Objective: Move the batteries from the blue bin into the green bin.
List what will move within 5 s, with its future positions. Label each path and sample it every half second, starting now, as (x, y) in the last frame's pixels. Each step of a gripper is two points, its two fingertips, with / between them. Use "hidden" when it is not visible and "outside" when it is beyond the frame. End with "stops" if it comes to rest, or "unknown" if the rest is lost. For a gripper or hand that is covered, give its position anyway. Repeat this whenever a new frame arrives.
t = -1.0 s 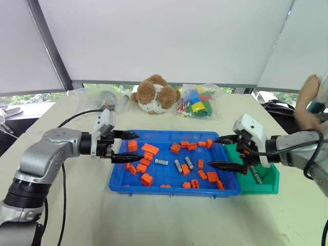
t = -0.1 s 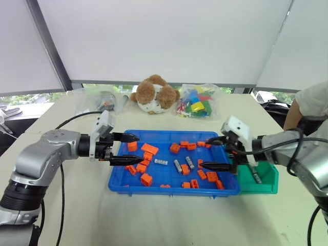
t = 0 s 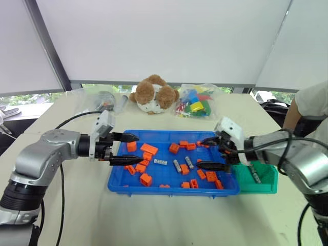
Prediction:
grey battery: (161, 162) (161, 162) (161, 162) (166, 155) (244, 146) hidden (259, 155) stops
grey battery: (178, 166) (178, 166) (178, 166) (178, 166) (178, 166) (178, 166) (178, 166) (178, 166) (173, 161) (238, 140) (248, 171)
left gripper: (140, 139)/(143, 159) (137, 133)/(142, 152) (137, 132)/(142, 152) (138, 131)/(144, 151) (146, 134)/(150, 154) (148, 135)/(152, 155) (146, 134)/(152, 154) (146, 134)/(151, 154) (146, 134)/(151, 153) (148, 133)/(153, 153) (148, 133)/(154, 152)
right gripper: (200, 142)/(195, 164) (165, 149)/(157, 168) (162, 154)/(155, 172) (165, 153)/(163, 157) (243, 144)/(240, 148) (248, 137)/(233, 152) (208, 141)/(198, 158) (177, 155)/(170, 173) (174, 159)/(171, 163) (238, 138)/(234, 142) (241, 143)/(228, 159)

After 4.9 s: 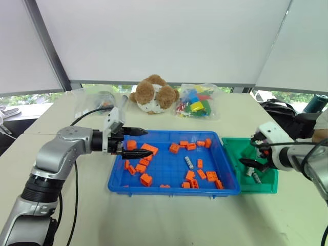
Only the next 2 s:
grey battery: (250, 171) (241, 173) hidden hidden hidden
grey battery: (189, 163) (189, 163) (189, 163) (188, 151) (248, 143)
right gripper: (252, 143)/(238, 160) (200, 141)/(188, 156) (188, 152)/(180, 170) (190, 148)/(186, 152) (248, 141)/(244, 146)

